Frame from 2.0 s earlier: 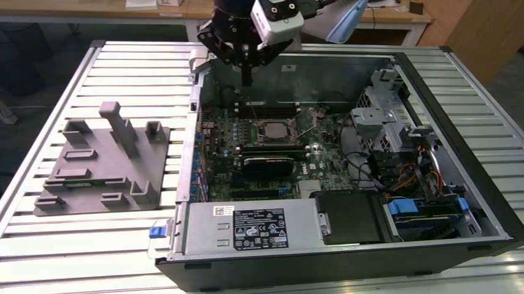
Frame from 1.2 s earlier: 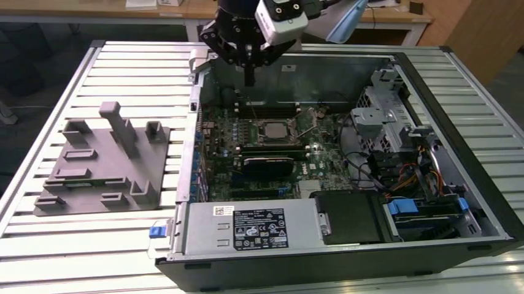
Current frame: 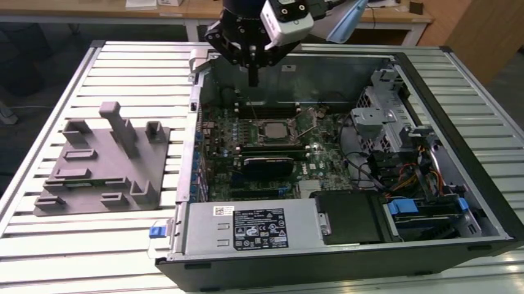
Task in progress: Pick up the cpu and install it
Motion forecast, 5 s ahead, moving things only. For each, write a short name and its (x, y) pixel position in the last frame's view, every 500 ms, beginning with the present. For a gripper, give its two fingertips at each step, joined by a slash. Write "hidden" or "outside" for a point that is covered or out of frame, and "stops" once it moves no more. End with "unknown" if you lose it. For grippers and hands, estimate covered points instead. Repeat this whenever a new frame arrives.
gripper: (254, 90)/(254, 90) (255, 90)/(254, 90) (258, 90)/(253, 90) (261, 90)/(252, 90) (263, 91)/(253, 90) (263, 91)/(254, 91) (260, 91)/(260, 91) (261, 92)/(261, 92) (261, 93)/(261, 93) (262, 95)/(261, 95) (266, 96)/(265, 96)

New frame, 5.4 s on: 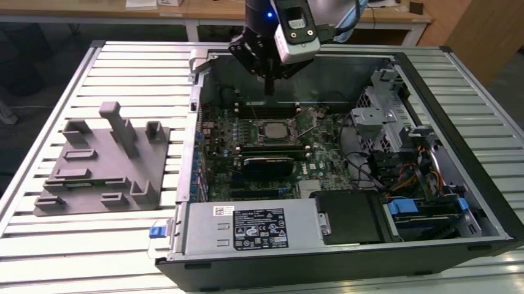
gripper: (269, 98)/(269, 98) (271, 101)/(270, 101) (274, 102)/(274, 102) (277, 103)/(277, 103) (279, 104)/(279, 104) (279, 107)/(279, 106) (281, 109)/(281, 109) (286, 110)/(285, 110) (289, 111)/(289, 111) stops

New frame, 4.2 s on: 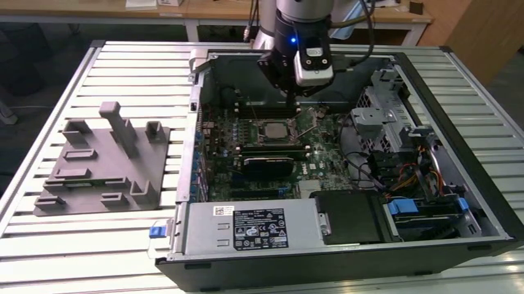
gripper: (290, 111)/(290, 111) (292, 111)/(292, 111) (292, 112)/(292, 112) (292, 113)/(292, 113) (293, 113)/(293, 112) (295, 112)/(295, 112) (300, 114)/(299, 114) (300, 115)/(299, 115) stops

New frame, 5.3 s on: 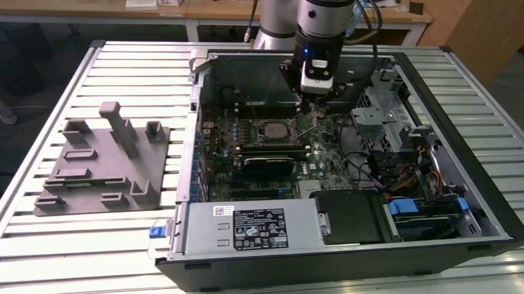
gripper: (305, 116)/(304, 116) (305, 116)/(305, 116) (305, 117)/(304, 117) (305, 118)/(305, 118) (306, 117)/(306, 117) (308, 116)/(308, 116) (311, 116)/(310, 116) (314, 116)/(314, 116) (316, 116)/(315, 116) stops

